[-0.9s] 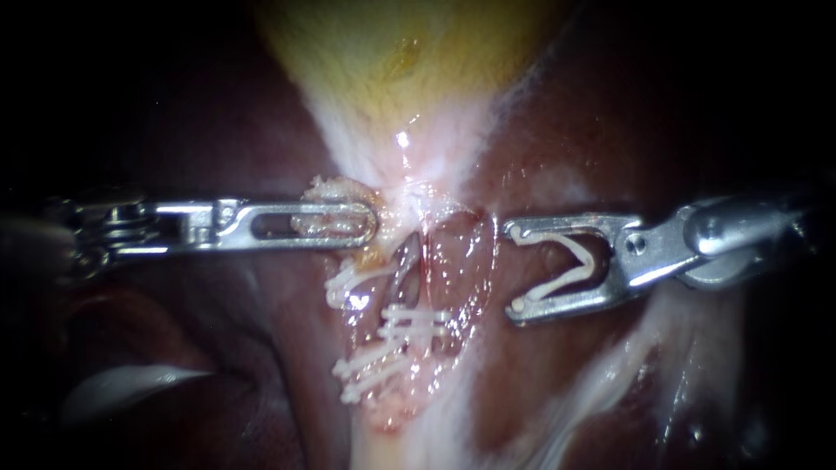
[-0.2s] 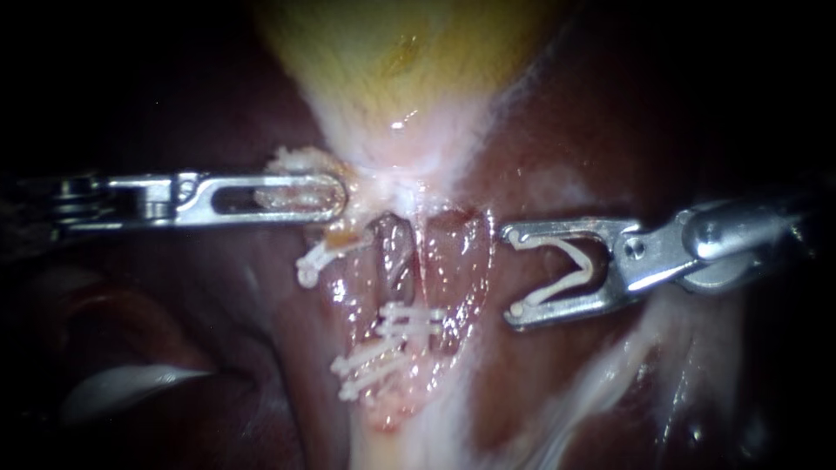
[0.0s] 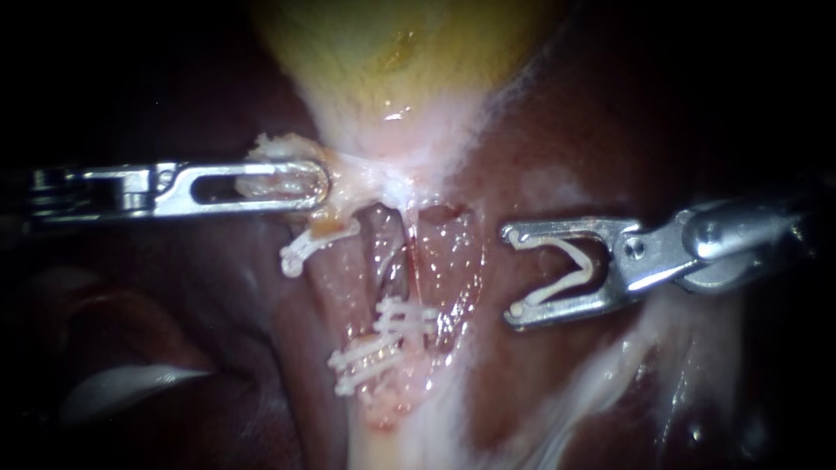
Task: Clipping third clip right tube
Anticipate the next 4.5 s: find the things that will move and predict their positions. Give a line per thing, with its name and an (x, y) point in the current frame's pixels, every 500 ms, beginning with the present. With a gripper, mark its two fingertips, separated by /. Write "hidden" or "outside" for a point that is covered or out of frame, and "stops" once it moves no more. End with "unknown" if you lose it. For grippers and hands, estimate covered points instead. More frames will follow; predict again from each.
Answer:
white surgical clip: (553, 273) (524, 272) (466, 261) (432, 256) (416, 256) (409, 263) (407, 258) (408, 252) (406, 249) (404, 244)
right gripper: (503, 234)/(507, 320) (477, 232)/(476, 317) (425, 227)/(419, 296) (396, 222)/(387, 286) (382, 222)/(370, 284) (370, 233)/(363, 295) (362, 230)/(361, 289) (360, 223)/(362, 279) (356, 229)/(358, 268) (351, 238)/(353, 255)

